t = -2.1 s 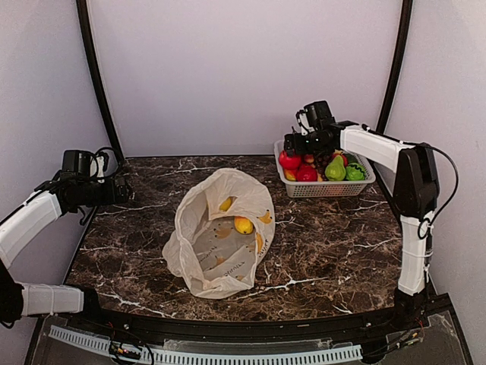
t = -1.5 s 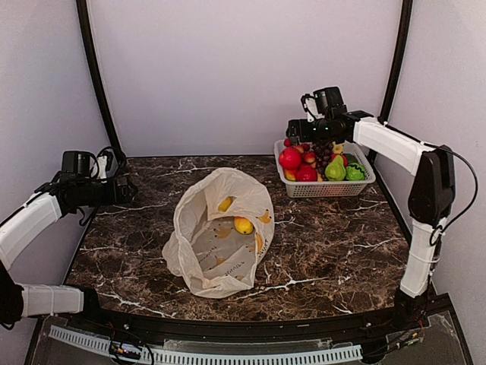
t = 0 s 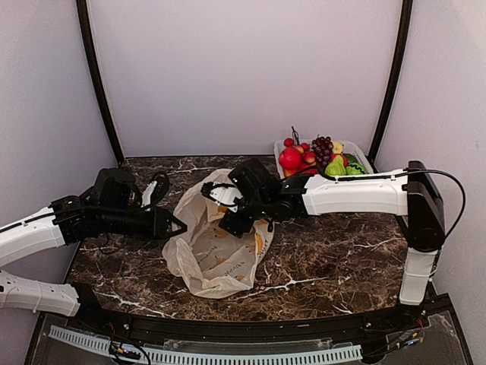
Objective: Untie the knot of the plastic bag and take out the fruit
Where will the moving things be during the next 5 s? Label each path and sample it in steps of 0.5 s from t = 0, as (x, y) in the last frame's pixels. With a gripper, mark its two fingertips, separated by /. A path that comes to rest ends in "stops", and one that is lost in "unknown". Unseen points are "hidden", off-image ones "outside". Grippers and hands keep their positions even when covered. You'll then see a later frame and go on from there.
white plastic bag: (220, 233) (218, 230) (220, 227) (225, 229) (226, 236) (226, 237) (226, 237) (226, 236) (228, 235) (242, 240) (241, 236)
orange-yellow mango: hidden hidden (242, 224) (243, 239) (244, 245) (244, 245) (244, 245) (244, 245) (243, 246) (238, 253) (238, 252)
round yellow fruit: (226, 205) (220, 203) (227, 206) (246, 216) (248, 220) (248, 221) (248, 221) (248, 221) (245, 222) (230, 229) (224, 228)
robot's left gripper: (181, 229)/(186, 228) (181, 229)/(181, 229) (177, 231)/(177, 231) (188, 246)/(190, 247) (174, 202)/(199, 222) (179, 168)/(202, 190) (200, 160)/(218, 183) (211, 173)/(219, 187) (219, 179)/(220, 180) (220, 168)/(220, 168) (212, 170)/(212, 170)
robot's right gripper: (222, 226)/(234, 200) (233, 208)/(243, 186) (248, 166)/(248, 166) (241, 176)/(241, 176) (245, 187)/(245, 187) (245, 188)/(245, 188) (246, 190)/(246, 190) (246, 190)/(246, 190) (253, 171)/(253, 170) (263, 166)/(276, 159) (248, 201)/(259, 192)

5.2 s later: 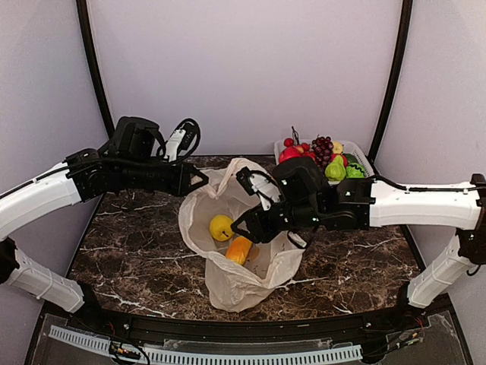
white plastic bag: (240, 233) (234, 252) (237, 259) (241, 257) (239, 256) (239, 255) (239, 254) (238, 253) (237, 251) (231, 249) (218, 246)
orange-yellow mango: (238, 252) (234, 253) (235, 252) (237, 249) (236, 249) (236, 247) (236, 246) (231, 243) (224, 239) (233, 220) (277, 174)
round yellow fruit: (222, 227) (220, 227) (220, 226) (222, 225) (219, 224) (216, 224) (215, 223) (215, 221) (216, 219) stops
robot's left gripper: (206, 180)/(207, 180) (189, 196)/(189, 196) (186, 201)/(187, 201) (193, 208)/(193, 208) (191, 209)/(192, 209) (191, 210)/(192, 210) (191, 210)/(191, 210) (190, 204)/(190, 204) (191, 191)/(192, 191) (183, 194)/(184, 194) (178, 185)/(178, 185)
robot's right gripper: (232, 229)/(244, 221) (236, 317)/(246, 306) (240, 291)/(258, 279) (230, 251)/(257, 246) (226, 240)/(254, 237) (227, 244)/(249, 241) (228, 244)/(243, 242) (227, 243)/(241, 238) (215, 266)/(227, 256) (229, 227)/(242, 218) (279, 175)/(294, 170)

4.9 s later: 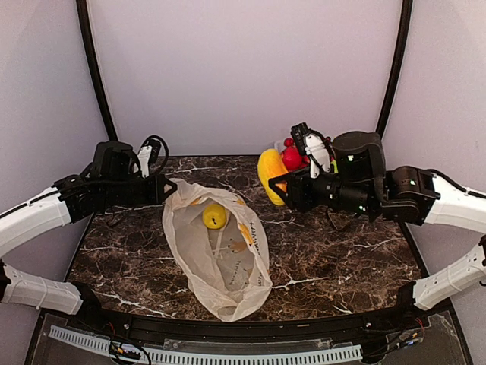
orange-yellow mango: (273, 176) (313, 156) (340, 147) (360, 141) (354, 148) (351, 148) (351, 149) (350, 149) (349, 148) hidden hidden
robot's left gripper: (176, 187)/(176, 187) (180, 176)/(180, 176) (178, 179)/(178, 179) (179, 180)/(179, 180) (180, 181)/(180, 182) (181, 183)/(181, 183) (181, 184)/(182, 184) (182, 184)/(182, 184) (178, 183)/(178, 183) (187, 193)/(187, 193) (191, 190)/(191, 190)
robot's right gripper: (270, 182)/(285, 177) (311, 156)/(325, 156) (346, 138)/(357, 141) (356, 139)/(366, 143) (351, 146)/(360, 149) (346, 147)/(357, 151) (343, 145)/(360, 152) (344, 144)/(362, 151) (353, 133)/(372, 141) (314, 154)/(331, 157) (257, 203)/(271, 195)

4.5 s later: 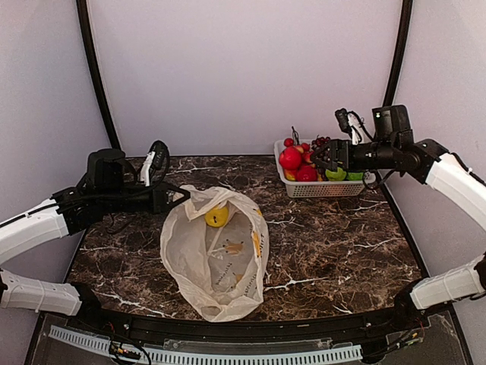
white plastic bag: (215, 251) (216, 249) (216, 248) (225, 245) (248, 248) (271, 257) (272, 263) (270, 267) (274, 269) (275, 271) (270, 272)
round yellow fruit: (216, 215) (216, 215) (216, 213) (212, 214) hidden hidden (248, 309) hidden hidden hidden hidden
robot's left gripper: (188, 194)/(188, 194) (191, 190)/(191, 190) (194, 188)/(194, 188) (189, 179)/(189, 179) (203, 196)/(204, 196) (247, 208)/(248, 208) (198, 213)/(218, 218) (176, 273)/(197, 276) (193, 282)/(211, 285) (205, 281)/(211, 282) (203, 276)/(204, 276)
robot's right gripper: (311, 158)/(327, 160) (254, 208)/(267, 199) (208, 258)/(221, 243) (222, 283)/(235, 268) (268, 259)/(284, 247) (241, 255)/(259, 246) (231, 272)/(250, 262) (228, 297)/(247, 283) (230, 311)/(250, 295) (229, 309)/(246, 297) (232, 300)/(250, 288)

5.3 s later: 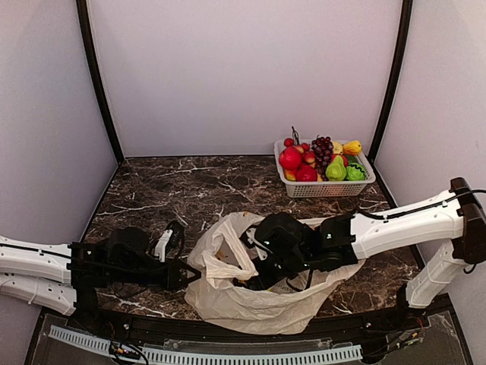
white plastic bag: (266, 273) (243, 263) (221, 229) (239, 222) (241, 221) (243, 220) (247, 217) (253, 212) stops
round yellow fruit: (249, 285) (273, 247) (299, 220) (316, 195) (345, 160) (361, 148) (358, 144) (355, 148) (355, 154) (358, 156) (358, 156)
robot's left gripper: (199, 274)/(200, 274) (185, 244)/(186, 244) (173, 209)/(174, 209) (154, 195)/(177, 191) (107, 185)/(131, 179) (99, 195)/(124, 194) (97, 193)/(122, 193) (97, 193)/(123, 193) (97, 193)/(123, 193) (96, 193)/(122, 192) (96, 189)/(121, 182)
robot's right gripper: (235, 283)/(255, 272) (258, 238)/(280, 232) (282, 209)/(305, 205) (299, 183)/(322, 182) (334, 147)/(355, 150) (351, 136)/(368, 142) (347, 135)/(362, 141) (344, 139)/(360, 144) (342, 138)/(362, 144) (344, 140)/(366, 146) (357, 136)/(381, 141)

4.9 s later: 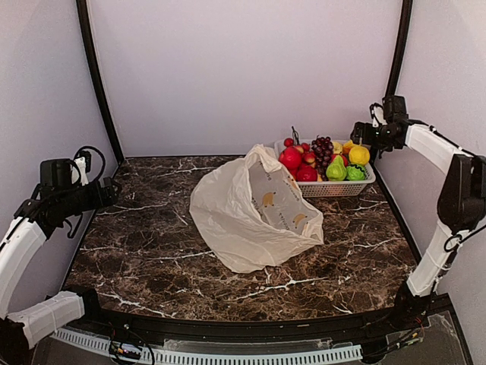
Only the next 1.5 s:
robot's left gripper: (96, 193)/(121, 186) (92, 190)/(117, 184) (85, 195)/(111, 192) (86, 198)/(112, 195)
robot's right gripper: (351, 136)/(374, 142) (377, 148)/(402, 155) (384, 175)/(410, 180) (386, 177)/(411, 182)

